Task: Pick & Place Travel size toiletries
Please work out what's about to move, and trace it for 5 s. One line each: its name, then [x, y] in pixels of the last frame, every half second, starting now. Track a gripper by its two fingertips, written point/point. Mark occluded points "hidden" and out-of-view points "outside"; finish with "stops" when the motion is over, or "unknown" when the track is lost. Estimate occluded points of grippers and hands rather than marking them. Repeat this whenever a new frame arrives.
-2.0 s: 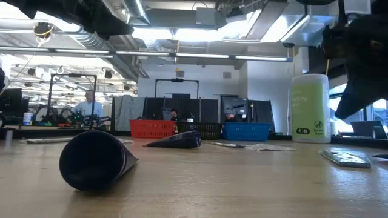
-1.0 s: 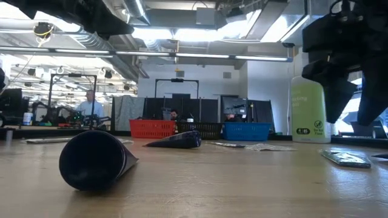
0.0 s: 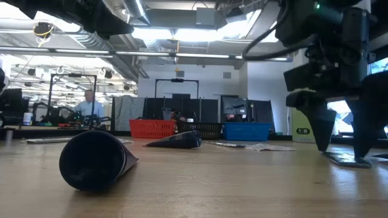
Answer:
greenish foil sachet: [347, 159] [346, 161] [346, 163] [352, 164] [332, 153] [306, 139] [277, 131] [260, 127] [249, 124] [244, 125] [246, 129]
robot's right gripper: [359, 156]/[323, 150] [358, 164]/[324, 157] [342, 161]/[333, 160] [344, 160]/[344, 160] [343, 141]/[343, 141] [320, 118]/[320, 118] [286, 110]/[286, 110] [268, 110]/[268, 110] [255, 106]/[255, 106] [252, 103]/[252, 103] [244, 94]/[244, 94]

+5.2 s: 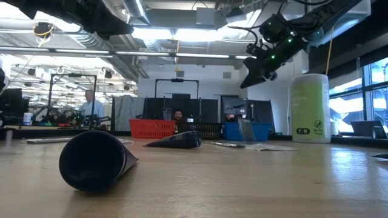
greenish foil sachet: [246, 130] [248, 135] [249, 141] stops
robot's right gripper: [240, 88]/[240, 88] [236, 87]/[236, 87] [257, 107]/[257, 107] [292, 115]/[291, 117] [321, 115]/[319, 117] outside outside outside outside outside outside

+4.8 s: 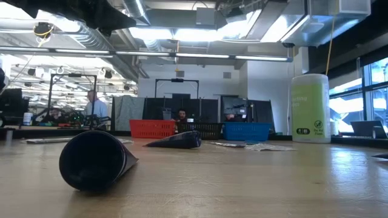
long silver foil packet: hidden hidden [355, 171] [296, 159] [281, 156] [281, 156] [280, 156] [276, 156] [272, 155] [270, 155] [269, 154]
dark toiletry tube: [383, 156] [383, 156] hidden [385, 148] stops
robot's right gripper: outside outside outside [273, 145]/[273, 145] [270, 122]/[270, 122] [310, 128]/[302, 128] [303, 131]/[285, 129] [314, 157]/[293, 153] [311, 157]/[299, 155] [307, 156]/[303, 156] [299, 155]/[298, 155]

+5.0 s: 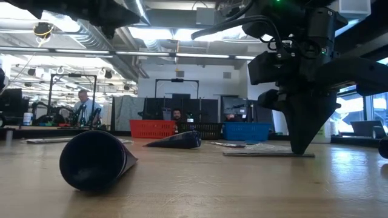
long silver foil packet: [269, 154] [265, 155] [261, 155] [258, 155] [258, 155] [237, 155] [229, 156] [232, 156] [230, 156] [223, 156] [230, 157]
robot's left gripper: [140, 20]/[140, 20] [164, 51]/[162, 48] [165, 96]/[164, 92] [198, 100]/[196, 96] [203, 108]/[201, 105] [189, 123]/[187, 120] [190, 130]/[183, 127] [198, 154]/[188, 152] [192, 157]/[187, 149] [187, 157]/[184, 146] [191, 155]/[191, 141]
robot's right gripper: [299, 155]/[298, 155] [294, 153]/[294, 153] [295, 153]/[295, 153] [276, 143]/[276, 143] [298, 151]/[298, 151] [275, 163]/[275, 163] [276, 164]/[276, 164] [274, 153]/[274, 153] [268, 152]/[268, 152] [258, 138]/[258, 138] [242, 131]/[242, 131]

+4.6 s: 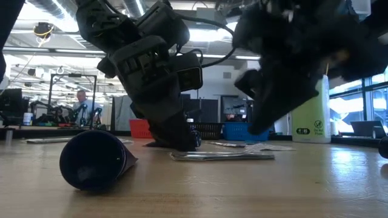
long silver foil packet: [222, 156] [232, 158] [243, 159] [244, 159] [230, 158] [218, 156] [210, 154] [207, 153] [207, 153] [208, 153] [217, 154]
robot's left gripper: [187, 158]/[184, 146] [191, 154]/[192, 141] [206, 166]/[207, 152] [211, 171]/[212, 156] [207, 170]/[207, 154] [200, 157]/[201, 140] [195, 137]/[196, 124] [178, 148]/[182, 144] [183, 152]/[187, 143] [190, 155]/[194, 147] [194, 166]/[199, 158]
robot's right gripper: [252, 129]/[252, 129] [243, 132]/[243, 132] [253, 165]/[253, 165] [249, 166]/[249, 166] [234, 160]/[234, 160] [232, 159]/[232, 159] [235, 160]/[234, 160] [233, 160]/[233, 160] [232, 159]/[232, 159] [221, 155]/[221, 155] [220, 154]/[220, 154]

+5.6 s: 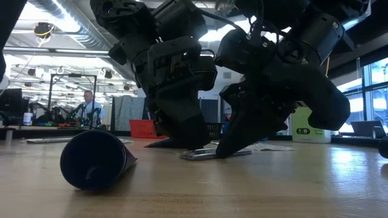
long silver foil packet: [216, 154] [227, 156] [227, 156] [227, 156] [230, 156] [227, 155] [223, 155] [221, 155] stops
robot's left gripper: [192, 168]/[196, 160] [192, 168]/[195, 160] [192, 167]/[196, 159] [195, 166]/[199, 159] [208, 159]/[211, 151] [208, 160]/[211, 152] [207, 160]/[210, 153] [207, 160]/[210, 155] [204, 158]/[201, 156] [202, 159]/[204, 152] [204, 158]/[206, 150]
robot's right gripper: [212, 148]/[212, 148] [204, 138]/[204, 138] [241, 134]/[241, 134] [261, 144]/[261, 144] [261, 149]/[261, 149] [246, 161]/[246, 161] [236, 158]/[236, 158] [236, 157]/[236, 157] [236, 157]/[236, 157] [233, 156]/[233, 156] [245, 159]/[245, 159]

